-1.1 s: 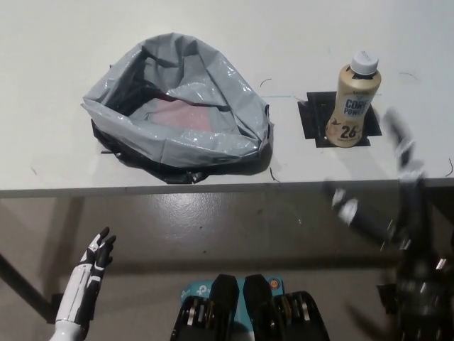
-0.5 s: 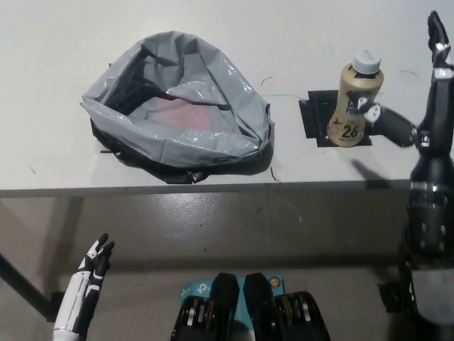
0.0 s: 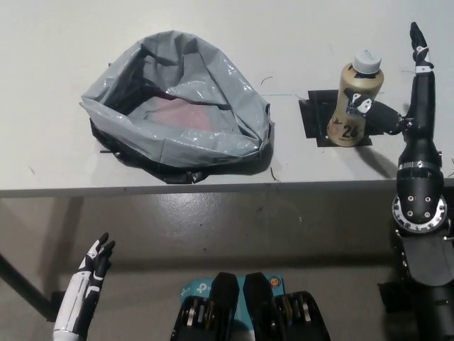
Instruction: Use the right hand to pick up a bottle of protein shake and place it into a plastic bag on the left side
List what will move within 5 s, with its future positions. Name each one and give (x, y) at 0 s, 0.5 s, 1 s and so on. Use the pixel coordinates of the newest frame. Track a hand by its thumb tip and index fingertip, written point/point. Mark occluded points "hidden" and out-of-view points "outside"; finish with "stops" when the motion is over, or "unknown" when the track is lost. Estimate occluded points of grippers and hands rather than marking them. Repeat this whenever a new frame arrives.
tan protein shake bottle: (355, 100) (355, 100) (355, 100) (354, 99) (375, 88) (380, 49) (311, 20) (205, 37) (161, 75) (169, 109) (171, 117)
left robot hand: (109, 251) (109, 259) (115, 260) (115, 260) (109, 258) (109, 251) (109, 248) (113, 245) (116, 239) (119, 236) (121, 238)
right robot hand: (345, 90)/(414, 23) (348, 83)/(417, 19) (339, 95)/(401, 31) (322, 90)/(378, 35) (362, 77)/(369, 70) (370, 41)/(369, 30) (291, 9)/(292, 1) (179, 38)/(180, 9) (151, 103)/(143, 38) (156, 136)/(140, 70) (118, 111)/(89, 28)

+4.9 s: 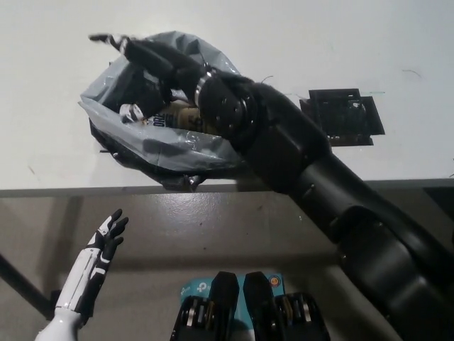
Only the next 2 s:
right robot hand: (123, 119)/(89, 37) (122, 88)/(110, 1) (228, 123)/(226, 27) (307, 207)/(332, 122) (311, 246)/(346, 176)

